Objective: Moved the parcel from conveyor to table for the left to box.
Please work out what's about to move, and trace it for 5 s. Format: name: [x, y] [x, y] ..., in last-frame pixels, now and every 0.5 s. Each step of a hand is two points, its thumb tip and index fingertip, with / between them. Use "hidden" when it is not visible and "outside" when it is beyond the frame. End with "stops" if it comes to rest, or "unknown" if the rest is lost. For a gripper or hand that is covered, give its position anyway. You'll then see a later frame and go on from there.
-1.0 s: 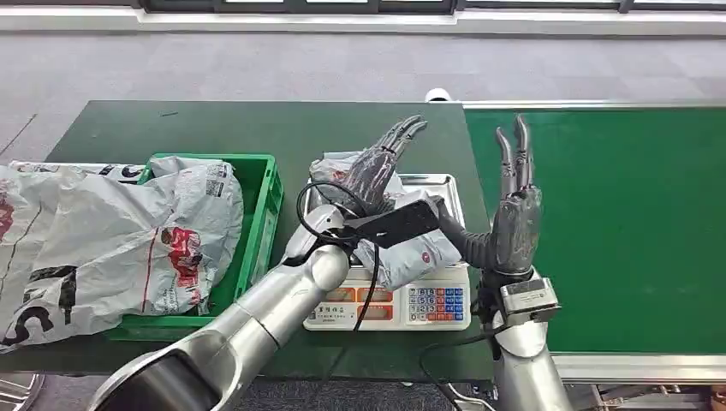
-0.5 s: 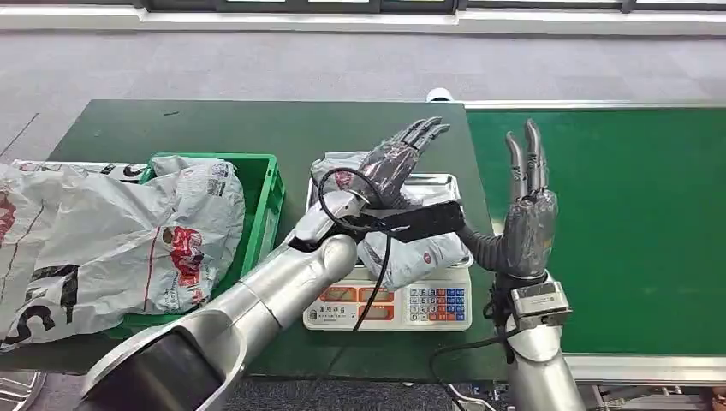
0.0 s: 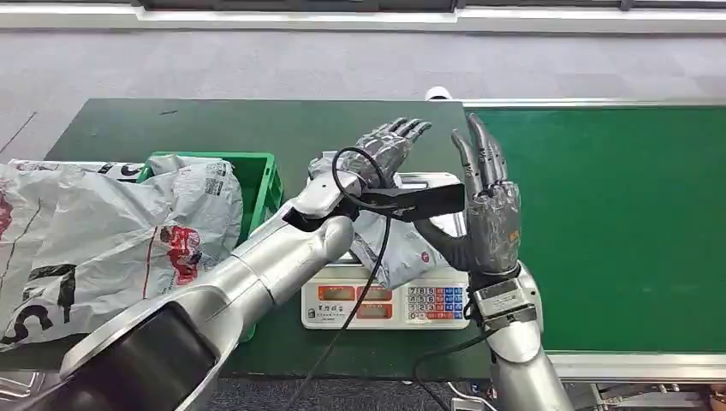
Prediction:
small grey plastic parcel with red print: [383, 218] [382, 217] [380, 217] [379, 216] [383, 214] [380, 187] [358, 126] [255, 90] [210, 84] [178, 86] [122, 67]
left robot hand: [397, 195]/[431, 124] [373, 199]/[389, 150] [349, 203]/[348, 175] [342, 203]/[339, 186] [346, 206]/[343, 193] [343, 191]/[340, 177] [318, 142]/[318, 127] [227, 115]/[220, 102] [184, 116]/[176, 103] [153, 124]/[144, 111] [96, 100]/[84, 85]
right robot hand: [416, 219]/[455, 131] [410, 191]/[507, 82] [403, 162]/[560, 34] [427, 151]/[604, 28] [447, 148]/[631, 35] [452, 151]/[636, 43] [463, 151]/[643, 50] [593, 201]/[711, 211] [627, 219]/[724, 258] [637, 230]/[724, 276] [644, 239]/[724, 295]

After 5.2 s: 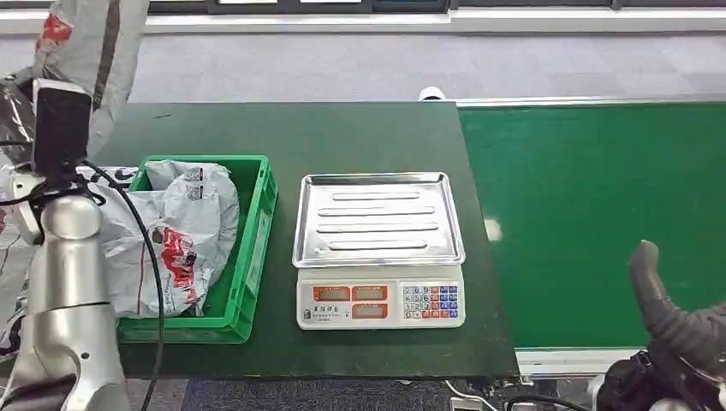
small grey plastic parcel with red print: [93, 54] [143, 45] [168, 92] [192, 139] [212, 176] stops
left robot hand: [66, 82]/[52, 66] [112, 76]/[104, 58] [117, 104]/[95, 80] [121, 133]/[86, 102] [131, 166]/[93, 125] [165, 221]/[169, 152] [206, 242]/[235, 152] [228, 229]/[234, 118] [280, 219]/[219, 112] [310, 213]/[228, 118] [327, 210]/[243, 122]
right robot hand: [647, 243]/[724, 302] [652, 250]/[724, 318] [648, 249]/[724, 315] [644, 249]/[724, 311] [639, 248]/[724, 306] [629, 247]/[724, 289] [532, 211]/[644, 166] [423, 187]/[498, 108] [397, 187]/[458, 107] [391, 191]/[454, 107] [390, 195]/[454, 106]

